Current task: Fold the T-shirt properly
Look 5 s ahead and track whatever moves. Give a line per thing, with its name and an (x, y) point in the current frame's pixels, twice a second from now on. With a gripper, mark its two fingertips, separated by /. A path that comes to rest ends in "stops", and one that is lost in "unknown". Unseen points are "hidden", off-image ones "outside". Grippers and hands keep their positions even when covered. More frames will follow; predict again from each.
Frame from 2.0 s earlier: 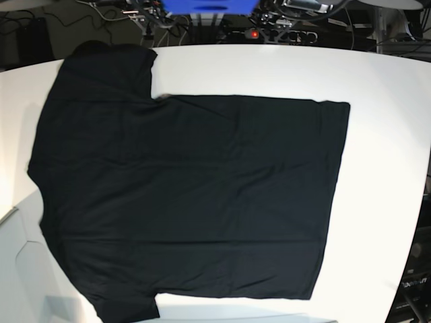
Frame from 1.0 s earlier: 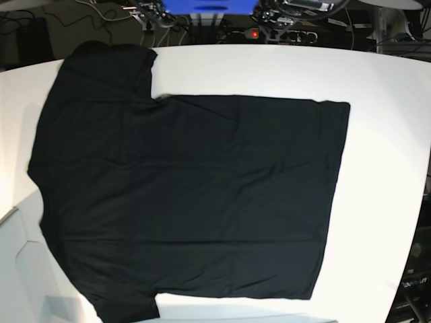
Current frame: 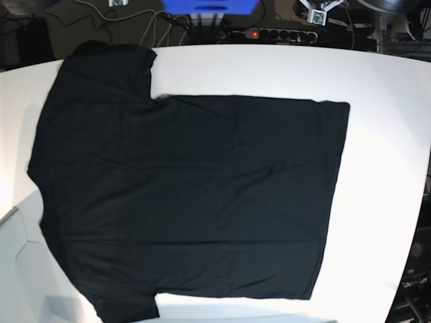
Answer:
robot's left gripper: (301, 14)/(301, 14) (344, 53)/(329, 51) (374, 114)/(342, 116) (365, 108)/(336, 112) (360, 108)/(331, 112) (357, 102)/(329, 106) (345, 103)/(322, 104) (356, 102)/(334, 106) (348, 103)/(341, 104) (345, 104)/(344, 104) (352, 113)/(351, 113)
robot's right gripper: outside (101, 27)/(100, 27) (74, 60)/(61, 57) (70, 66)/(58, 63) (70, 70)/(58, 67) (70, 72)/(58, 69) (70, 74)/(57, 71) (70, 74)/(57, 71) (70, 74)/(57, 71) (65, 76)/(52, 73) (69, 81)/(51, 76)

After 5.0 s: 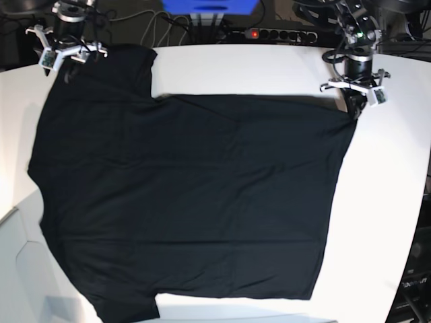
black T-shirt: (178, 186) (178, 186) (178, 186) (178, 186) (178, 185) (181, 182) (183, 181) (183, 181) (183, 180) stops
robot's left gripper: (352, 113)/(351, 113) (352, 112)/(351, 112) (350, 109)/(350, 109) (350, 109)/(350, 109) (350, 109)/(350, 109) (357, 100)/(356, 100) (355, 99)/(354, 100) (355, 99)/(354, 100) (355, 99)/(354, 100) (355, 96)/(354, 96) (360, 98)/(359, 98)
robot's right gripper: (69, 81)/(51, 76) (66, 95)/(44, 87) (66, 88)/(45, 80) (77, 85)/(60, 82) (68, 82)/(67, 81) (56, 89)/(55, 89) (76, 79)/(57, 78) (82, 79)/(61, 77) (75, 79)/(73, 78) (63, 81)/(62, 81) (61, 89)/(60, 89)

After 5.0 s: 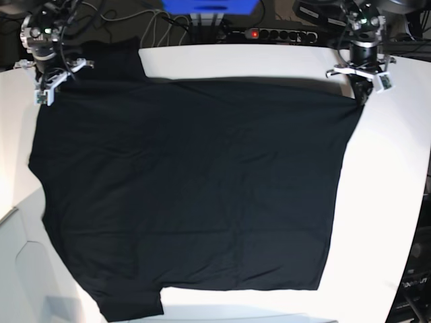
black T-shirt: (181, 178) (184, 178) (184, 195) (186, 208) (187, 210) (188, 211) (189, 212) (189, 214) stops
robot's left gripper: (360, 98)/(359, 98) (366, 97)/(365, 97) (370, 125)/(369, 125) (368, 149)/(368, 149) (369, 166)/(369, 166) (364, 175)/(363, 176) (361, 183)/(361, 183) (361, 190)/(360, 191) (358, 194)/(358, 194) (356, 209)/(355, 209) (348, 204)/(347, 204)
robot's right gripper: (61, 89)/(60, 89) (57, 103)/(56, 103) (63, 137)/(62, 137) (60, 169)/(59, 169) (73, 191)/(72, 191) (81, 202)/(80, 202) (85, 211)/(84, 211) (86, 217)/(85, 217) (90, 214)/(89, 214) (88, 221)/(87, 221) (83, 222)/(82, 222)

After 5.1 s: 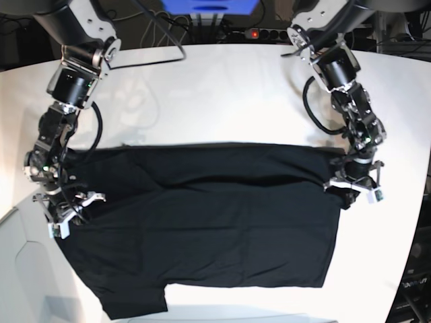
black T-shirt: (187, 217) (188, 218) (188, 219) (188, 219) (188, 219) (188, 219) (188, 219) (188, 218) (188, 218) (187, 207) (192, 198)
robot's left gripper: (346, 204)/(346, 204) (348, 215)/(347, 215) (347, 215)/(346, 215) (348, 215)/(346, 216) (356, 211)/(341, 215) (355, 182)/(341, 188) (351, 167)/(337, 173) (342, 164)/(341, 165) (342, 164)/(341, 164) (349, 157)/(349, 158) (367, 142)/(366, 142)
robot's right gripper: (83, 222)/(82, 222) (82, 224)/(81, 224) (82, 224)/(81, 224) (82, 225)/(81, 225) (74, 231)/(57, 230) (68, 202)/(50, 200) (65, 195)/(47, 194) (46, 174)/(29, 170) (50, 168)/(36, 164) (33, 168)/(31, 168) (31, 161)/(29, 161)

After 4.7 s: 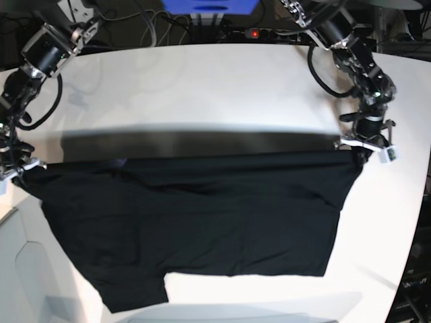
black T-shirt: (187, 218) (196, 185) (202, 146) (200, 143) stops
robot's left gripper: (362, 161)/(361, 161) (368, 119)/(368, 119) (372, 78)/(372, 78) (373, 85)/(372, 85) (370, 82)/(369, 82) (371, 79)/(370, 80) (376, 71)/(367, 75) (406, 119)/(397, 124) (389, 171)/(365, 179) (376, 203)/(353, 210) (368, 201)/(346, 206)
robot's right gripper: (21, 182)/(19, 182) (34, 145)/(32, 145) (46, 103)/(43, 103) (46, 87)/(43, 86) (45, 87)/(43, 86) (46, 89)/(36, 88) (24, 94)/(15, 91) (42, 152)/(23, 150) (68, 210)/(49, 211) (82, 215)/(65, 214) (92, 208)/(75, 208)

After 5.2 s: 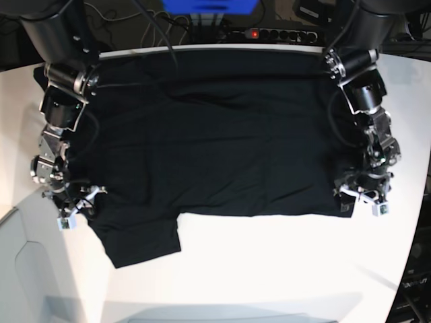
black T-shirt: (199, 141) (199, 141) (199, 141) (199, 141) (199, 141) (200, 140) (201, 139) (203, 122) (202, 110) (202, 107) (201, 104)
robot's left gripper: (364, 202)/(342, 208) (352, 207)/(332, 212) (352, 212)/(332, 218) (347, 213)/(337, 215) (344, 219)/(343, 219) (352, 210)/(351, 210) (359, 213)/(358, 213) (365, 182)/(364, 183) (365, 153)/(364, 153) (372, 144)/(371, 144) (373, 140)/(372, 140)
robot's right gripper: (98, 208)/(84, 209) (94, 207)/(92, 207) (93, 205)/(92, 205) (92, 205)/(90, 205) (91, 205)/(90, 205) (76, 202)/(74, 202) (70, 201)/(68, 201) (60, 178)/(58, 178) (63, 152)/(61, 152) (54, 138)/(53, 138) (54, 136)/(52, 136)

